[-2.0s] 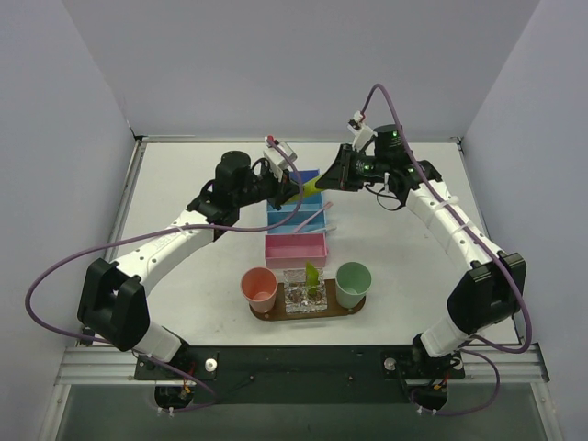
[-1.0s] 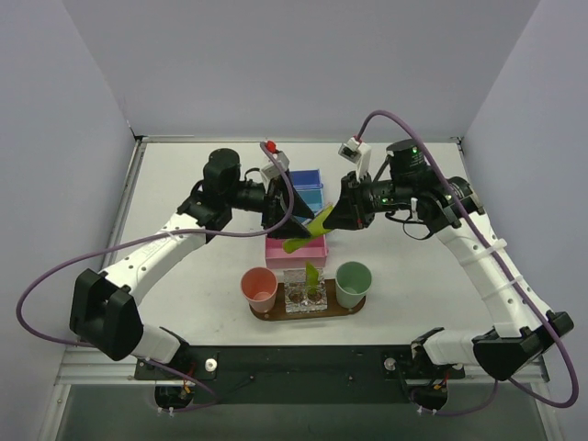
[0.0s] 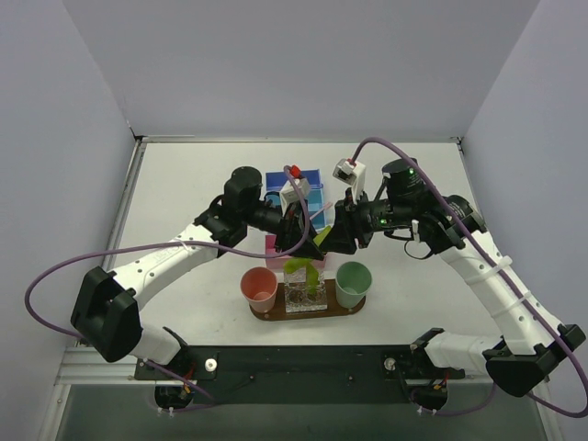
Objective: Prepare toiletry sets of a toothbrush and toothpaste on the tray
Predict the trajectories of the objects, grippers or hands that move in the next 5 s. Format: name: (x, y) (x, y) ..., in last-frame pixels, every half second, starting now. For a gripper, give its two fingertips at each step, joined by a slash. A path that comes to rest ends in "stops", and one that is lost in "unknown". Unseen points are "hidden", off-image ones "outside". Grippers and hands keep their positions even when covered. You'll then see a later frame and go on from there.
green toothpaste tube: (308, 250) (308, 250) (324, 241) (309, 255) (301, 261) (300, 266) (299, 269) (298, 271) (296, 274) stops
robot's left gripper: (326, 252)/(325, 256) (325, 251)/(324, 256) (280, 197)/(287, 217) (232, 174)/(253, 184) (218, 176)/(242, 183) stops
robot's right gripper: (320, 247)/(326, 238) (324, 240)/(326, 238) (343, 233)/(345, 230) (320, 252)/(322, 249) (304, 254)/(307, 251) (302, 258)/(304, 256) (301, 262)/(304, 260) (300, 263)/(303, 260) (298, 266)/(300, 263) (295, 269)/(298, 267) (294, 270)/(297, 267)

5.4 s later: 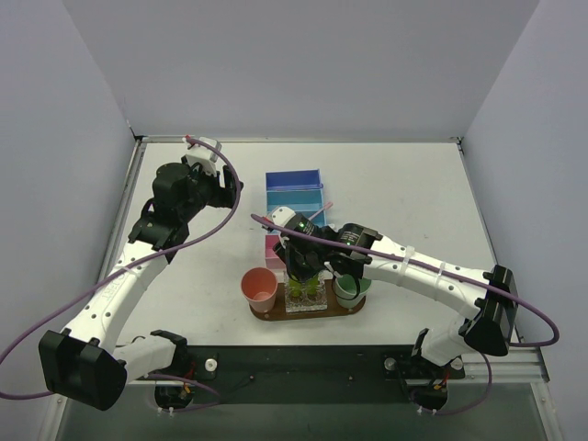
pink toothbrush: (312, 218) (312, 218) (312, 218) (312, 218) (312, 218) (312, 218) (312, 218) (312, 218) (312, 214) (325, 203) (332, 219)
robot's right gripper: (291, 272)/(298, 265) (289, 246)/(303, 233) (326, 192)/(341, 189) (331, 192)/(342, 194) (325, 195)/(334, 197) (323, 204)/(332, 205) (324, 205)/(329, 206) (324, 205)/(328, 206) (329, 195)/(333, 195) (347, 183)/(354, 181) (357, 199)/(365, 194)

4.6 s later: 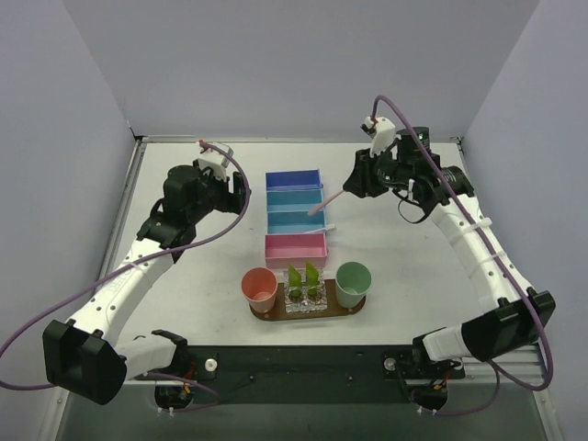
pink toothbrush: (328, 200) (334, 225) (338, 271) hidden hidden hidden hidden hidden hidden hidden hidden
robot's right gripper: (346, 186)/(353, 183) (357, 211)/(365, 205) (358, 258)/(365, 250) (321, 270)/(327, 261) (296, 281)/(301, 271) (293, 288)/(298, 278) (289, 290)/(294, 279) (284, 296)/(287, 285) (285, 301)/(287, 291) stops

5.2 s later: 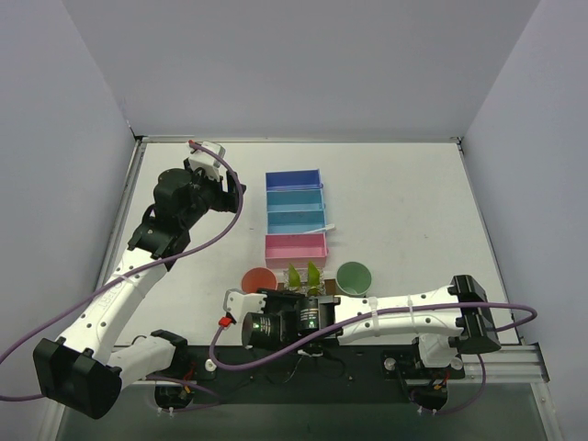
robot's left gripper: (221, 178)/(245, 186) (221, 178)/(245, 186) (221, 178)/(245, 186) (220, 177)/(244, 185) (220, 177)/(244, 185) (227, 179)/(250, 188) (234, 182)/(256, 192) stops
robot's right gripper: (284, 300)/(287, 290) (282, 309)/(288, 286) (278, 310)/(286, 284) (292, 269)/(307, 247) (334, 213)/(351, 208) (333, 213)/(344, 215) (330, 218)/(341, 222) (329, 221)/(339, 225) (327, 222)/(335, 226) stops

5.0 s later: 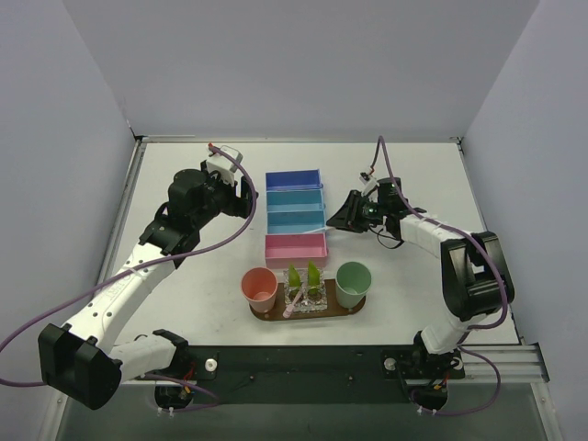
white toothbrush: (311, 232) (314, 220) (330, 211) (339, 232) (342, 262) (339, 292) (336, 289) (332, 285) (333, 287) (331, 290) (326, 291)
robot's left gripper: (235, 183)/(258, 193) (241, 184)/(262, 196) (248, 185)/(268, 199) (239, 182)/(261, 193) (236, 183)/(259, 193) stops
robot's right gripper: (328, 223)/(333, 225) (337, 205)/(343, 206) (353, 203)/(360, 202) (369, 220)/(376, 217) (374, 259)/(379, 254) (364, 280)/(369, 274) (354, 279)/(360, 273) (348, 277)/(354, 271) (350, 279)/(356, 273) (347, 282)/(353, 276) (339, 284)/(345, 277)

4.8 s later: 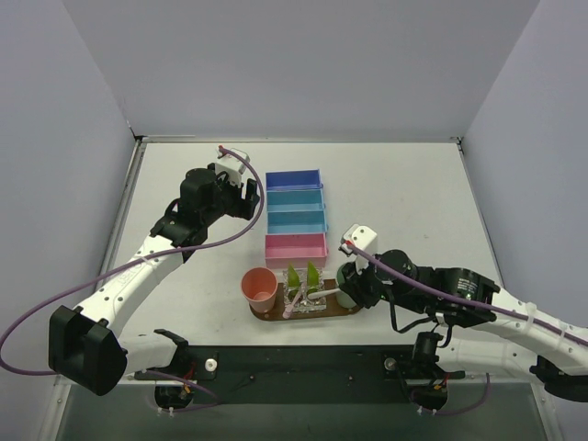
white toothbrush: (327, 292) (323, 291) (320, 292) (317, 293) (315, 294) (315, 297) stops
robot's left gripper: (237, 187)/(259, 197) (237, 187)/(259, 197) (237, 187)/(259, 197) (237, 187)/(259, 197) (237, 187)/(259, 197) (237, 187)/(259, 197) (237, 188)/(259, 197) (237, 188)/(259, 197) (233, 187)/(256, 195) (197, 180)/(223, 181) (181, 170)/(213, 171)
robot's right gripper: (340, 285)/(347, 278) (334, 286)/(340, 279) (328, 286)/(334, 279) (325, 288)/(331, 280) (322, 288)/(327, 280) (321, 287)/(327, 279) (319, 291)/(329, 276) (318, 292)/(332, 274) (329, 252)/(347, 240) (389, 211)/(408, 215) (418, 203)/(440, 208)

